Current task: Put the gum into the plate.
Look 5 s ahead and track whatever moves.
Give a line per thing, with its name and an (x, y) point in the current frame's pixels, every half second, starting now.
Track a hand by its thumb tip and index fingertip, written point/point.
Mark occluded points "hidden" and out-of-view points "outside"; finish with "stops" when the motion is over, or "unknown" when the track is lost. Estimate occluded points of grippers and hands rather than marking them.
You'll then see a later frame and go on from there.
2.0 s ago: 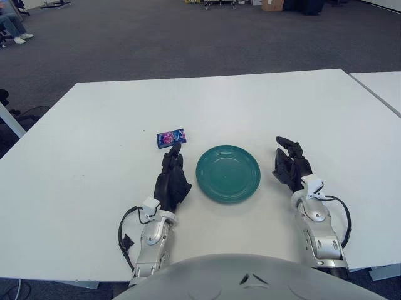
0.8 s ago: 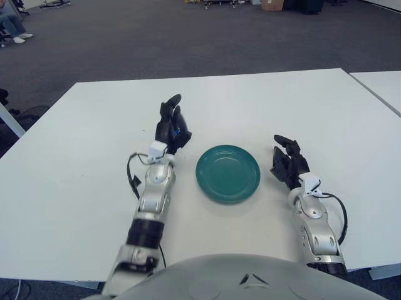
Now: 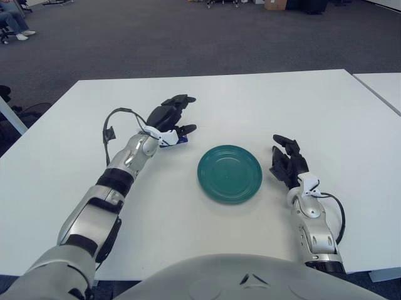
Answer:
blue gum pack: (171, 138) (171, 138) (171, 138) (171, 138) (170, 139) (169, 139) (163, 138) (161, 137) (161, 137) (161, 137) (166, 128)
left robot hand: (195, 127)/(195, 99) (196, 137)/(199, 112) (191, 143)/(193, 120) (187, 149)/(187, 128) (183, 150)/(182, 129) (182, 149)/(180, 129) (172, 142)/(175, 130) (169, 139)/(172, 133) (168, 141)/(172, 134) (168, 141)/(172, 134) (170, 132)/(176, 124)
right robot hand: (274, 146)/(273, 136) (272, 146)/(273, 136) (272, 146)/(274, 136) (273, 147)/(275, 136) (274, 148)/(278, 136) (276, 148)/(279, 137) (279, 149)/(283, 137) (282, 149)/(286, 138) stops

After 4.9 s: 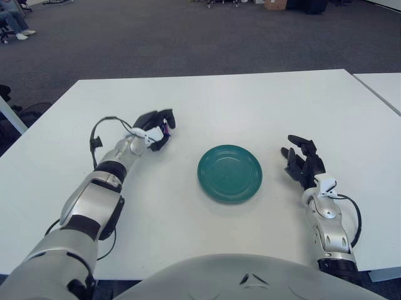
blue gum pack: (163, 131) (180, 118) (201, 121) (211, 134) (221, 146) (231, 159) stops
left robot hand: (169, 135)/(174, 127) (177, 122)/(186, 111) (199, 125)/(209, 116) (209, 139)/(221, 129) (220, 153)/(233, 142) (231, 166)/(245, 155) (232, 171)/(249, 142) (233, 176)/(253, 129) (227, 153)/(226, 109) (211, 146)/(205, 113) (193, 146)/(188, 124)

